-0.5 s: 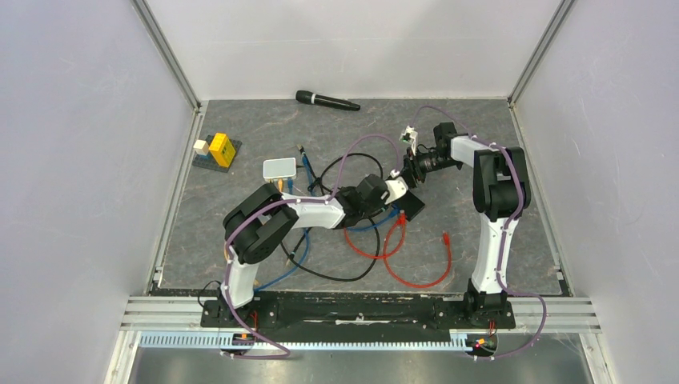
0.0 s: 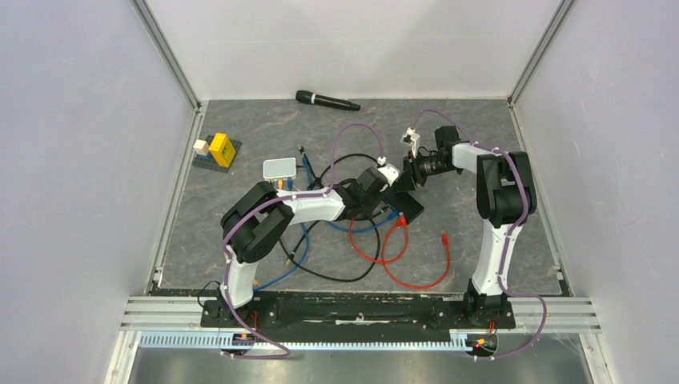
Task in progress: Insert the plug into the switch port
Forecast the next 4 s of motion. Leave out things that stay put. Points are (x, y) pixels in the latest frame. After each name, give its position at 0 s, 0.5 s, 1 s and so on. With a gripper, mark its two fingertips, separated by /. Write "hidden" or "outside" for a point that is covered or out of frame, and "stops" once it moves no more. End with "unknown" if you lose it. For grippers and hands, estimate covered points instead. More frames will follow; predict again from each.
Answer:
black network switch: (405, 204) (405, 204) (404, 205) (405, 203) (407, 192) (409, 182) (418, 180) (415, 178) (413, 176)
red ethernet cable: (399, 250) (398, 251) (398, 251) (399, 249) (402, 237) (406, 224) (418, 224) stops
robot's left gripper: (370, 203)/(370, 203) (372, 204)/(372, 204) (373, 203)/(373, 203) (374, 202)/(374, 202) (377, 196)/(377, 196) (385, 180)/(385, 180) (394, 178)/(400, 184) (379, 140)/(395, 152) (307, 156)/(330, 167)
robot's right gripper: (392, 191)/(395, 186) (393, 192)/(396, 188) (393, 193)/(396, 188) (393, 193)/(396, 189) (393, 189)/(395, 184) (397, 175)/(400, 168) (398, 165)/(412, 160) (412, 147)/(435, 142) (417, 179)/(448, 174)

